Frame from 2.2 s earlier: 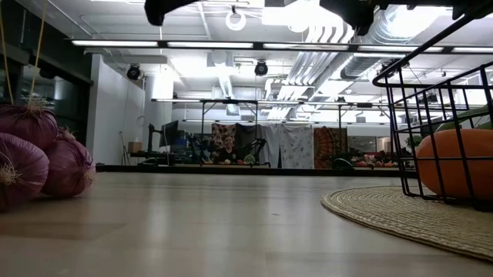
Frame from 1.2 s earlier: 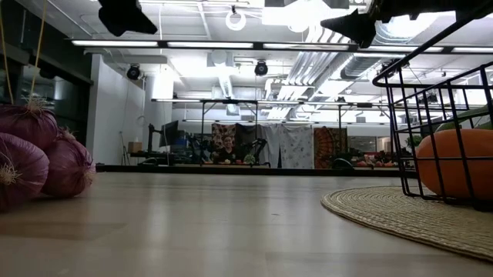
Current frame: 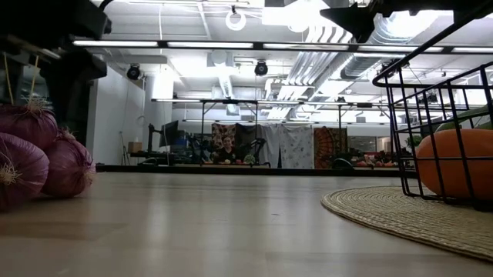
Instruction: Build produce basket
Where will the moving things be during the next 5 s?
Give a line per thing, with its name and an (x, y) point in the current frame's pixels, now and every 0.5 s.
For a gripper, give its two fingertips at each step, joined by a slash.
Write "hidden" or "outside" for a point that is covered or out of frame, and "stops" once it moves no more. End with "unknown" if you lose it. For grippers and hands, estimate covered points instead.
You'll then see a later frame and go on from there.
bunch of red onions: (35, 158) (35, 158) (35, 158) (35, 158) (35, 158) (51, 154) (132, 127) (194, 77) (239, 25) (236, 12) (263, 15)
robot's left gripper: (77, 123)/(17, 113) (52, 134)/outside (40, 159)/outside (16, 192)/outside (23, 194)/outside (35, 188)/(22, 193) (128, 119)/(128, 120) (193, 44)/(195, 44) (225, 21)/(228, 18) outside (263, 0)/outside
robot's right gripper: outside/(320, 13) outside/(320, 15) outside/(320, 19) outside/(321, 31) outside/(322, 33) outside/(322, 33) outside/(321, 31) outside outside outside/(315, 1) outside/(302, 12)

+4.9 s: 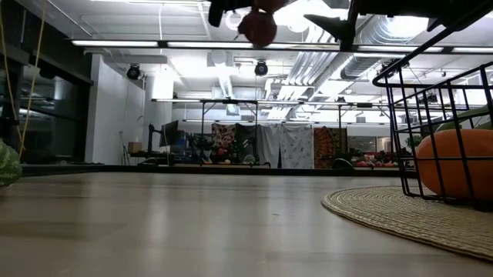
bunch of red onions: (260, 15) (286, 9) (311, 4) (334, 6) (338, 11) (323, 10) (344, 14) (367, 9) (399, 22) (443, 61) (478, 91)
robot's left gripper: (259, 1)/outside outside outside outside (289, 11)/outside outside outside outside stops
robot's right gripper: outside/(303, 14) outside outside outside outside outside outside outside outside outside outside

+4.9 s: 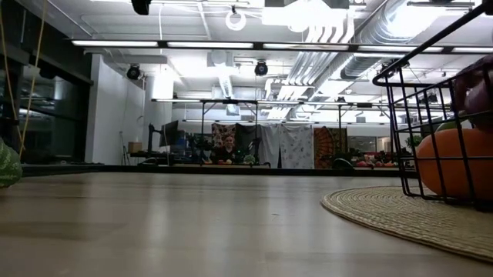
robot's left gripper: outside outside outside outside outside outside outside (184, 1)/outside (80, 88)/(108, 57) outside/(35, 145) outside/(1, 212)
robot's right gripper: outside outside outside outside/(414, 18) outside outside outside outside outside/(323, 4) outside/(324, 10) outside/(324, 13)

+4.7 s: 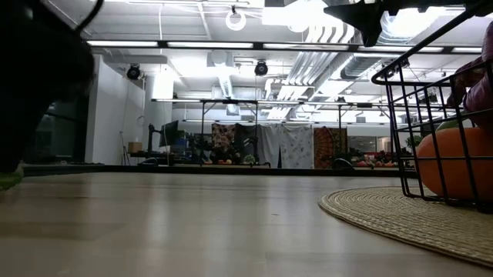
red grapes with green leaf: (5, 168) (4, 162) (22, 152) (142, 72) (186, 14) (210, 7) (215, 5) (228, 4) (236, 3) (241, 1) hidden
robot's left gripper: outside/(45, 172) outside (24, 185)/(42, 187) (165, 80)/(172, 73) outside outside outside outside outside outside outside
robot's right gripper: outside/(324, 10) outside/(324, 14) outside/(324, 15) outside/(323, 10) outside outside outside outside outside outside outside

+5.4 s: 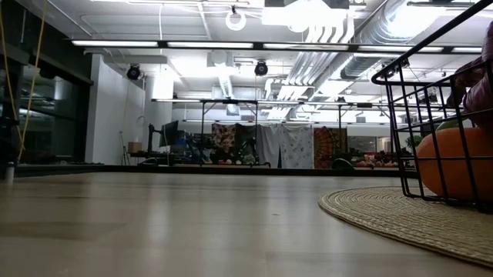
robot's left gripper: outside outside outside outside outside outside outside (134, 20)/(134, 20) (134, 50)/(134, 50) (129, 52)/(129, 52) (129, 52)/(129, 52)
robot's right gripper: outside outside outside outside outside/(371, 13) outside/(340, 5) outside outside outside outside (392, 10)/(392, 11)

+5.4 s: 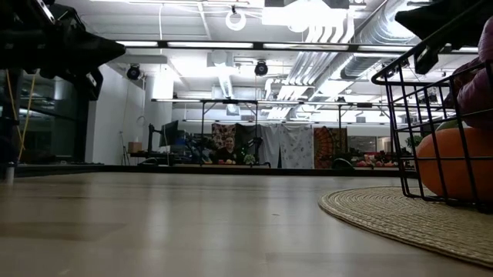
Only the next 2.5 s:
robot's right gripper: (395, 19)/(395, 19) (385, 56)/(385, 56) (381, 70)/(381, 70) stops

